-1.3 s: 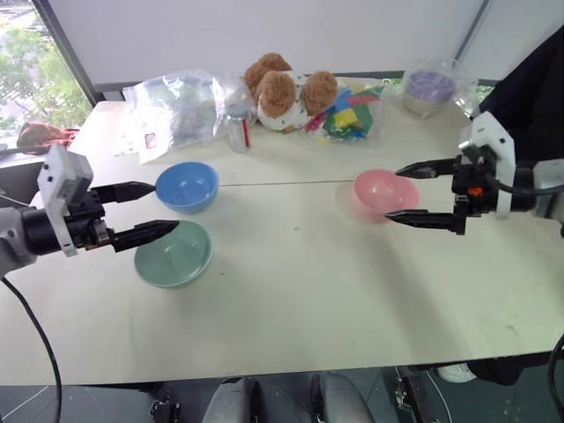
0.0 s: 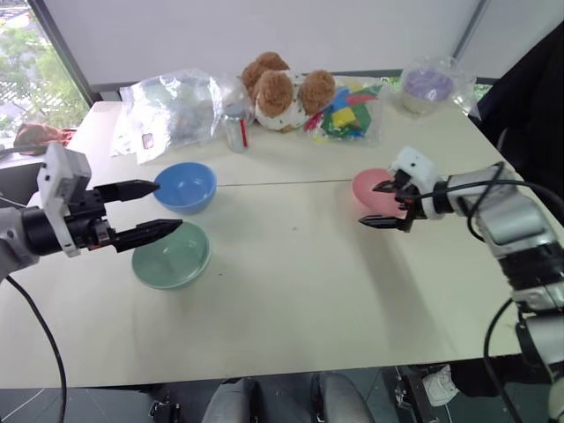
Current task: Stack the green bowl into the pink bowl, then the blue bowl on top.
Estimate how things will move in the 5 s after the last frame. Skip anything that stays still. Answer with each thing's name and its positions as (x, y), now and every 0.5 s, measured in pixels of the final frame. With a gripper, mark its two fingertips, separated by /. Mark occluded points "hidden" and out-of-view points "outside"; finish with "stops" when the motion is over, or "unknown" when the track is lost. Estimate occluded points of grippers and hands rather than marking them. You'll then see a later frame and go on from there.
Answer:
pink bowl: (384, 194) (378, 188) (313, 214) (293, 240) (298, 248) (298, 248) (298, 248) (299, 248) (300, 248) (302, 248) (305, 248)
green bowl: (171, 255) (169, 255) (168, 256) (168, 256) (168, 256) (168, 256) (182, 251) (232, 249) (282, 247) (304, 246) (307, 246)
left gripper: (161, 185)/(183, 221) (160, 168)/(183, 205) (157, 157)/(179, 194) (156, 171)/(179, 207) (155, 231)/(167, 276) (172, 273)/(169, 321) (181, 269)/(190, 284) (236, 258)/(229, 283) (292, 247)/(268, 283) (261, 216)/(247, 254) (188, 185)/(196, 219)
right gripper: (372, 189)/(358, 220) (368, 195)/(357, 210) (320, 229)/(312, 246) (290, 246)/(302, 284) (343, 142)/(340, 189) (364, 170)/(360, 214) (373, 172)/(368, 217) (379, 174)/(372, 219) (385, 177)/(376, 222) (381, 177)/(372, 222) (374, 175)/(366, 220)

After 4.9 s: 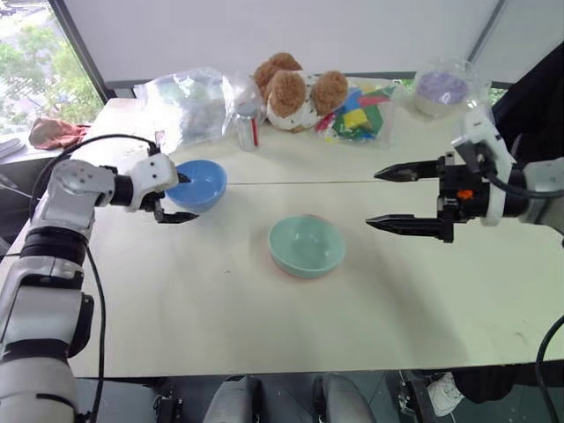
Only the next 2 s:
blue bowl: (196, 185) (228, 194) (269, 205) (310, 216) (304, 238)
left gripper: (191, 181)/(199, 216) (217, 198)/(224, 226) (255, 213)/(259, 236) (292, 229)/(293, 245) (306, 235)/(274, 274)
right gripper: (373, 175)/(366, 221) (378, 176)/(369, 221) (384, 177)/(374, 221) (390, 177)/(378, 222) (390, 189)/(378, 236)

